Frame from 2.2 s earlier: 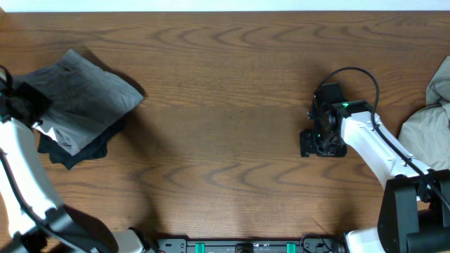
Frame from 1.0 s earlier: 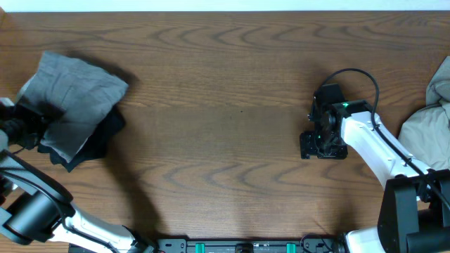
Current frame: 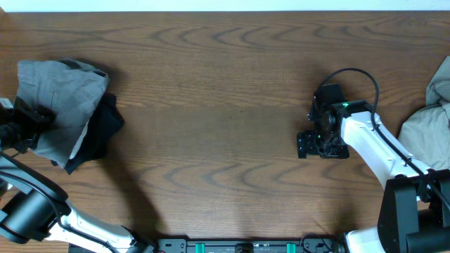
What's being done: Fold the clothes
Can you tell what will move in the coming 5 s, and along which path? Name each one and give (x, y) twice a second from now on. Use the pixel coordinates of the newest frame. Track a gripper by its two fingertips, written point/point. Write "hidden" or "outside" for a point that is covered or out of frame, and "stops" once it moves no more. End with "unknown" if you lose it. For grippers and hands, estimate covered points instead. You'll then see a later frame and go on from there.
folded grey shorts: (60, 109) (56, 113) (61, 113) (69, 110) (67, 111) stops
robot's left gripper: (44, 131)/(51, 118) (46, 140)/(51, 128) (42, 135)/(48, 118) (47, 117)/(55, 104) (76, 161)/(83, 148) (82, 164)/(86, 155) (66, 177)/(70, 167) (69, 153)/(75, 143) (125, 128)/(146, 123) (132, 136)/(167, 133) (119, 144)/(160, 148)
robot's right gripper: (299, 154)/(326, 155) (299, 154)/(326, 155) (299, 154)/(327, 155) (299, 153)/(327, 154) (299, 153)/(327, 154) (299, 154)/(327, 155) (299, 155)/(327, 155) (292, 148)/(323, 149) (283, 131)/(313, 131) (290, 106)/(322, 107) (306, 119)/(342, 116)

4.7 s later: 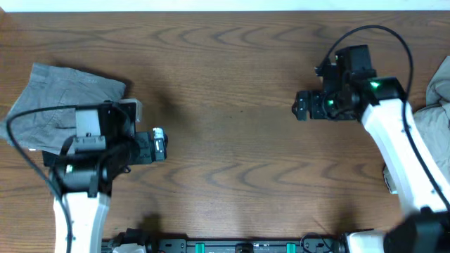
robot's left gripper: (131, 139)/(167, 138) (113, 152)/(157, 158) (113, 155)/(157, 162) (113, 155)/(157, 162) (113, 155)/(157, 162) (113, 155)/(157, 162) (113, 155)/(157, 162) (113, 155)/(157, 162) (114, 158)/(157, 162) (129, 154)/(166, 158) (126, 142)/(164, 145)
robot's right gripper: (294, 108)/(327, 109) (313, 141)/(349, 136) (319, 153)/(356, 149) (320, 162)/(357, 157) (324, 152)/(362, 147) (318, 145)/(356, 137) stops

